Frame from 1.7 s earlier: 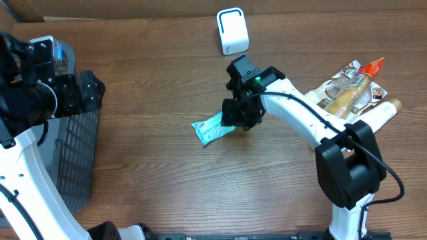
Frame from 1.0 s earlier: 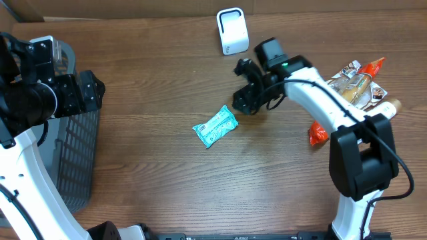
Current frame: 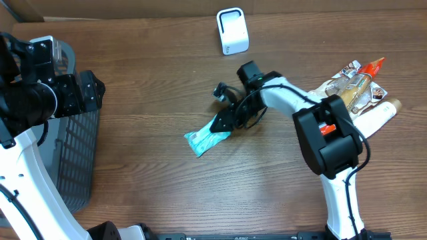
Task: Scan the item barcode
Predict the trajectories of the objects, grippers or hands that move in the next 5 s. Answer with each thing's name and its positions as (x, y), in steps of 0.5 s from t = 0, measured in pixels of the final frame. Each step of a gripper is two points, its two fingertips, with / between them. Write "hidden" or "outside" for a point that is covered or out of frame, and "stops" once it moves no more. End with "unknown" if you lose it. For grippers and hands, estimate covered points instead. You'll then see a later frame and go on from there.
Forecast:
teal wipes packet: (207, 136) (217, 121) (236, 100) (258, 83) (247, 23) (247, 9) (242, 14) (240, 21) (241, 17) (235, 22) (322, 61)
robot's right gripper: (213, 133)/(218, 129) (217, 133)/(217, 133) (252, 80)/(252, 80) (274, 78)/(274, 78) (259, 26)/(259, 26) (254, 2)/(254, 2) (243, 12)/(243, 12) (242, 20)/(242, 20) (242, 16)/(242, 16) (247, 19)/(247, 19) (335, 63)/(335, 63)

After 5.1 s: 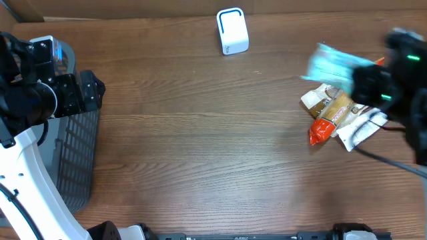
teal wipes packet: (339, 69) (389, 101) (373, 115) (367, 117) stops
robot's right gripper: (361, 79)/(361, 79) (420, 110)/(421, 110) (383, 117)/(390, 125) (368, 110)/(383, 125) (345, 106)/(367, 119) (341, 122)/(370, 131) (335, 126)/(363, 133) (324, 129)/(357, 133) (331, 105)/(368, 104) (326, 113)/(369, 107) (315, 135)/(352, 131)

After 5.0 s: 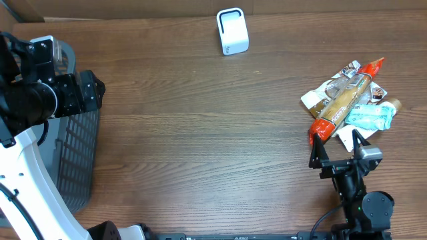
robot's left gripper: (57, 98)/(100, 87) (57, 98)/(100, 87) (57, 98)/(100, 87) (52, 97)/(100, 91) (92, 95)/(142, 104) (121, 126)/(162, 135) (127, 136)/(164, 141) stops

